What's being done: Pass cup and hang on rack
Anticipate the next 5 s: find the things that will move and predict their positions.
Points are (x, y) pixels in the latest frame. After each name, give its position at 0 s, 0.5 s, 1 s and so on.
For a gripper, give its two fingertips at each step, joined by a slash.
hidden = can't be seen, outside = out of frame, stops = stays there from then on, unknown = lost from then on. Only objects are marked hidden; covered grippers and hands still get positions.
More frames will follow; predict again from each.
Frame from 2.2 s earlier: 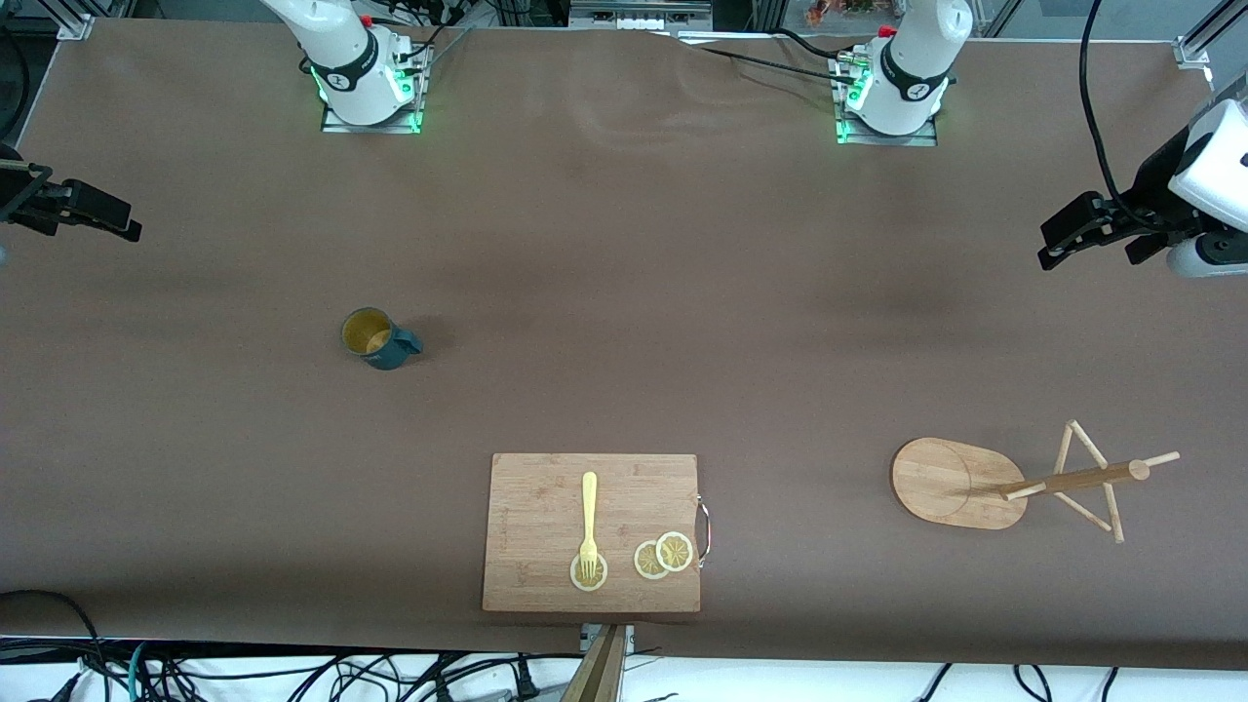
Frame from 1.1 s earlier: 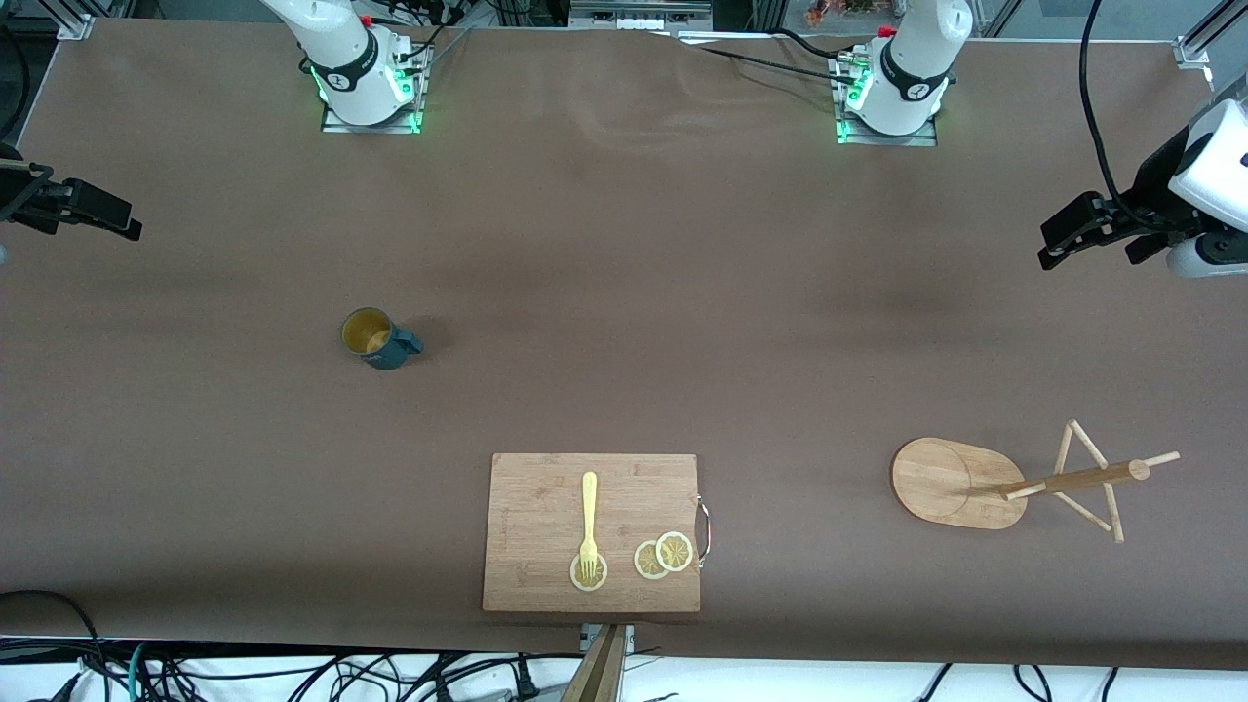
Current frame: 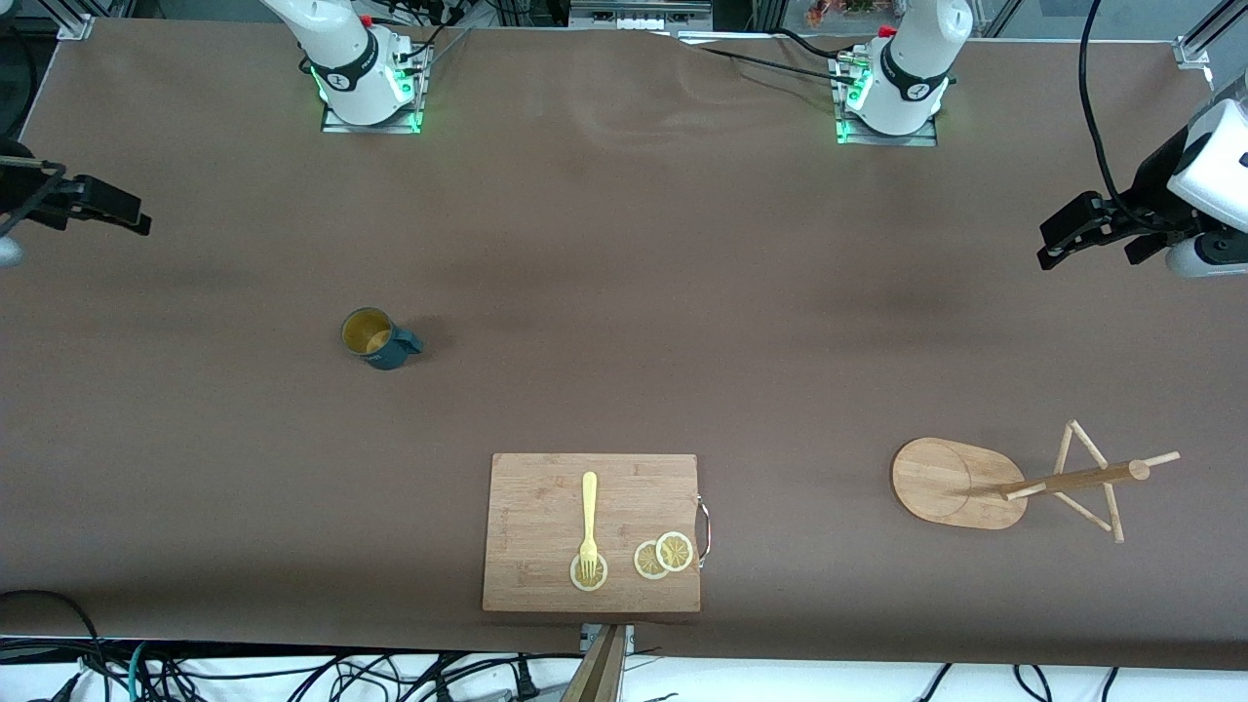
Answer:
teal cup with yellow interior: (378, 339) (378, 339) (378, 339) (378, 339) (383, 339) (413, 344) (528, 339) (652, 332) stops
robot's left gripper: (1045, 260)/(1125, 255) (1045, 260)/(1124, 255) (1045, 260)/(1124, 255) (1045, 260)/(1124, 255) (1045, 260)/(1124, 255) (1045, 260)/(1124, 255) (1045, 260)/(1125, 255) (1045, 260)/(1125, 255) (996, 278)/(1073, 277) (947, 300)/(1016, 303) (871, 331)/(918, 358)
robot's right gripper: (69, 222)/(145, 227) (180, 267)/(248, 269) (270, 322)/(327, 331) (319, 322)/(356, 331) (351, 330)/(353, 330) (364, 338)/(367, 339) (511, 337)/(513, 337) (622, 328)/(624, 328) (622, 330)/(639, 332) (582, 335)/(638, 345) (416, 303)/(480, 324)

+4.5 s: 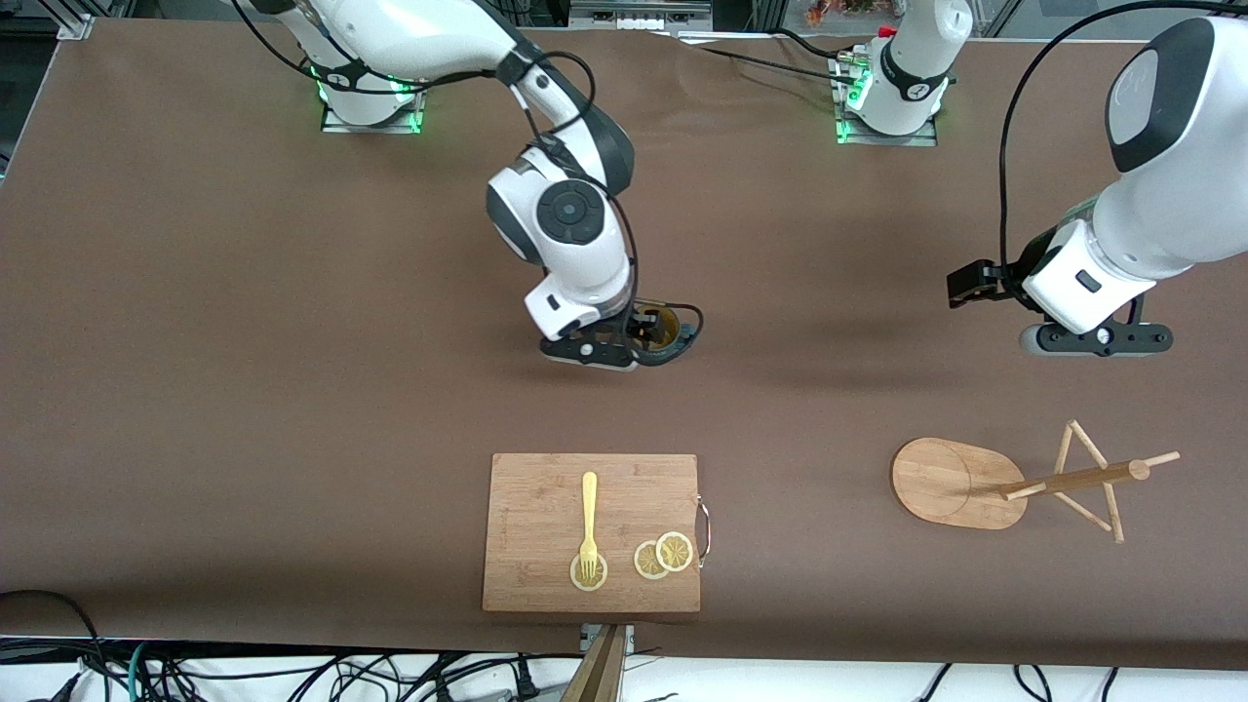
teal cup with yellow interior: (657, 333) (657, 333) (657, 333) (657, 333) (657, 333) (657, 333) (657, 333) (657, 333) (694, 346) (741, 361) (831, 351)
robot's left gripper: (951, 299)/(1022, 301) (877, 332)/(926, 356) (818, 332)/(844, 375) (771, 328)/(784, 374) (742, 333)/(747, 384) (720, 331)/(721, 382) (688, 314)/(688, 363) (682, 325)/(681, 351) (681, 334)/(681, 345) (749, 357)/(751, 369) (878, 324)/(881, 336)
robot's right gripper: (588, 336)/(641, 345) (432, 306)/(495, 327) (198, 274)/(278, 278) (120, 283)/(194, 273) (123, 277)/(195, 261) (87, 237)/(159, 222) (75, 242)/(150, 227) (50, 230)/(132, 223) (59, 228)/(138, 225) stops

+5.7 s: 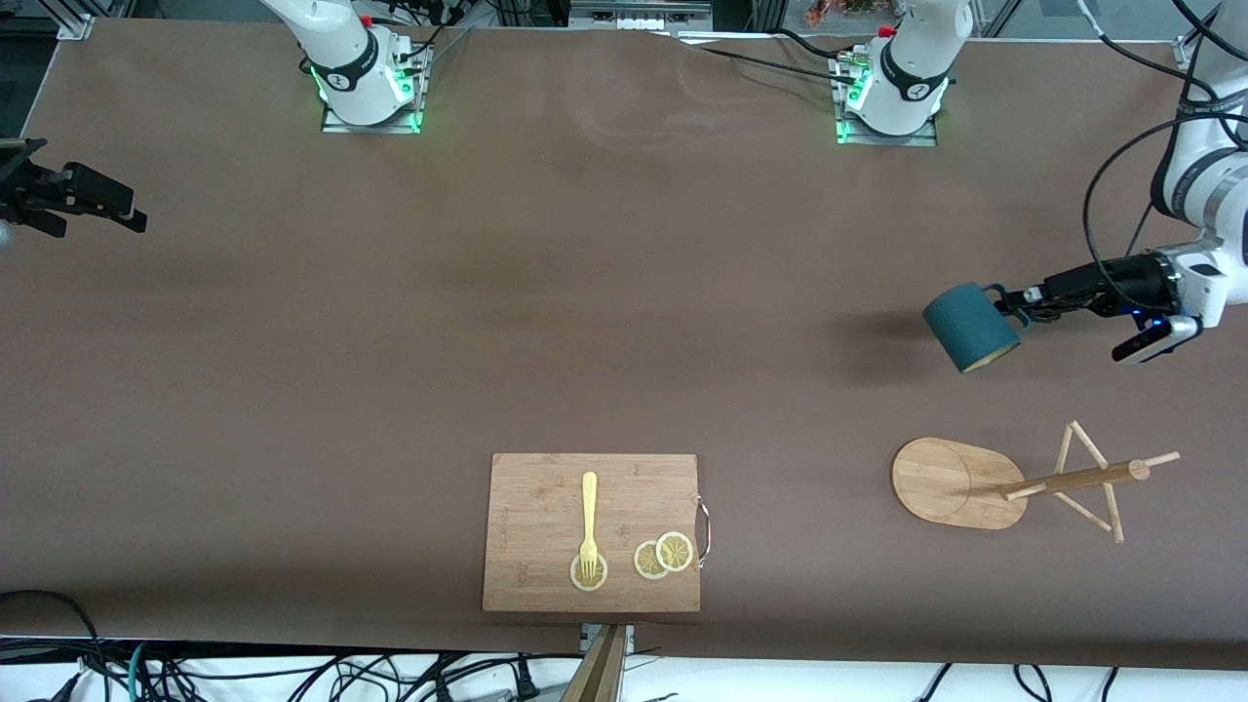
teal cup with yellow interior: (973, 326) (1006, 352) (1039, 378) (1062, 401) (1068, 419) (1063, 429) stops
robot's left gripper: (1003, 302)/(997, 308) (1066, 317)/(1055, 320) (1094, 350)/(1081, 351) (1098, 380)/(1086, 380) (1104, 396)/(1091, 395) (1109, 407)/(1097, 407) (1143, 407)/(1097, 407) (1144, 380)/(1111, 387) (1206, 341)/(1197, 360) (1235, 271)/outside (1149, 229)/(1225, 246)

